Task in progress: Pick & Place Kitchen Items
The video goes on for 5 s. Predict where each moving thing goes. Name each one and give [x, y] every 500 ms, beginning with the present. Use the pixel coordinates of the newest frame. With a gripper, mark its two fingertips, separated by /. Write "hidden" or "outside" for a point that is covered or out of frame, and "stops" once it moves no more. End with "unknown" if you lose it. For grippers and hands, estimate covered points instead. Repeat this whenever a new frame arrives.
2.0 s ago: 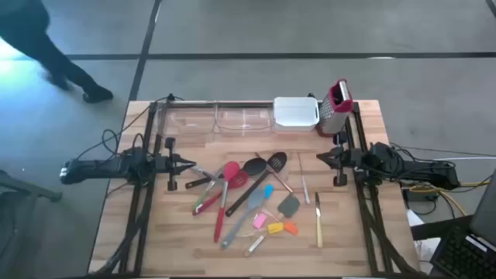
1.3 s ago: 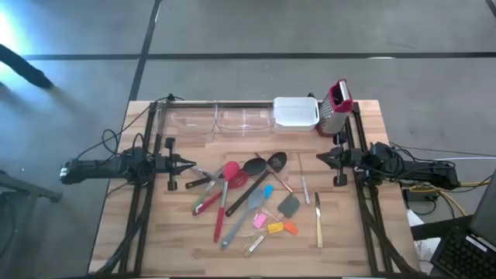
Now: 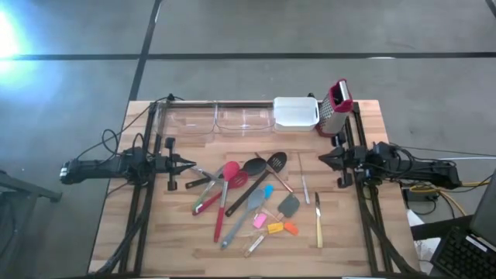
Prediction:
knife with light blue handle: [304, 180] [304, 180] [304, 180] [304, 180] [304, 180] [304, 180] [304, 180] [304, 180] [304, 180] [301, 182] [306, 169]
robot's right gripper: [318, 158]/[318, 158] [309, 144]/[309, 144] [277, 144]/[277, 144] [285, 150]/[285, 150] [318, 163]/[318, 162] [315, 174]/[317, 172] [306, 182]/[314, 178] [303, 192]/[310, 189] [304, 199]/[309, 196] [305, 195]/[306, 195] [315, 184]/[316, 183]

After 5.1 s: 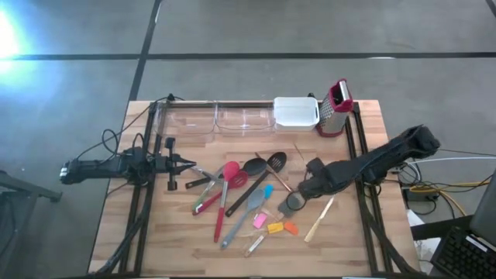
knife with light blue handle: [308, 166] [312, 135] [311, 115] [305, 109] [301, 113] [298, 117] stops
robot's right gripper: [315, 180]/[316, 180] [318, 150]/[319, 149] [323, 120]/[323, 120] [321, 119]/[321, 119] [315, 121]/[316, 121] [312, 124]/[312, 123] [309, 123]/[311, 121] [308, 122]/[312, 116] [304, 120]/[308, 115] [300, 145]/[302, 141] [283, 169]/[284, 165]

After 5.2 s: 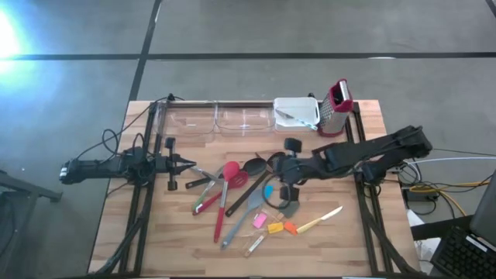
robot's right gripper: [272, 172]/[273, 168] [272, 193]/[271, 190] [271, 212]/[271, 208] [264, 232]/[263, 228] [261, 236]/[261, 231] [260, 232]/[260, 228] [262, 230]/[262, 228] [266, 227]/[266, 226] [249, 161]/[249, 161] [246, 110]/[247, 109] [243, 111]/[243, 110]

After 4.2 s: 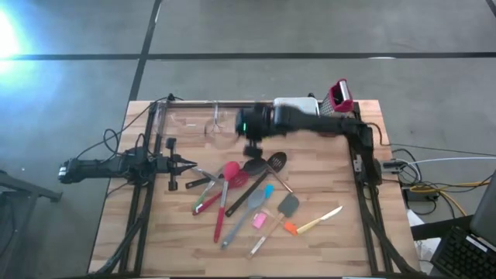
robot's right gripper: [248, 131]/[248, 131] [246, 107]/[246, 106] [243, 115]/[244, 114] [247, 117]/[247, 117] [246, 121]/[247, 118] [252, 119]/[253, 116] [275, 146]/[275, 145] [298, 173]/[298, 173] [287, 172]/[288, 171] [282, 172]/[286, 167] [278, 180]/[283, 174]

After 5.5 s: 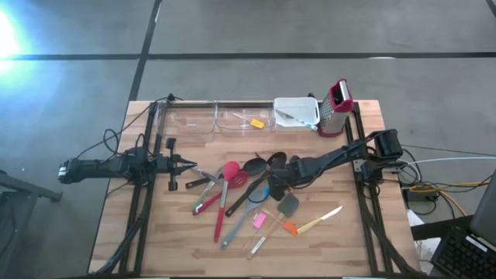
copper knife: [274, 173] [273, 173] [277, 167] [291, 133] [294, 98] [300, 107] [301, 109] [299, 115] [296, 117] stops
robot's right gripper: [276, 181]/[280, 176] [278, 178]/[279, 177] [282, 174]/[282, 173] [295, 142]/[296, 142] [300, 107]/[301, 107] [305, 114]/[306, 113] [306, 117]/[307, 116] [304, 121]/[305, 120] [300, 123]/[301, 122] [298, 125]/[299, 124] [297, 126]/[300, 122]

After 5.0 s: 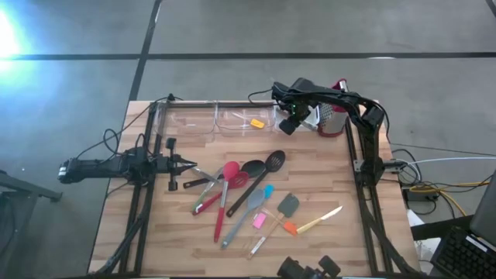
robot's left gripper: [198, 165]/[198, 166] [198, 165]/[198, 166] [198, 165]/[198, 166] [198, 165]/[198, 166] [195, 161]/[195, 162] [198, 163]/[198, 164] [215, 181]/[215, 182] [237, 207]/[237, 208] [238, 212]/[238, 220] [241, 212]/[243, 220] [243, 208]/[247, 214]
robot's right gripper: [297, 126]/[300, 122] [289, 115]/[293, 111] [284, 147]/[286, 144] [294, 175]/[294, 174] [309, 176]/[309, 175] [330, 153]/[330, 152] [344, 137]/[344, 136] stops

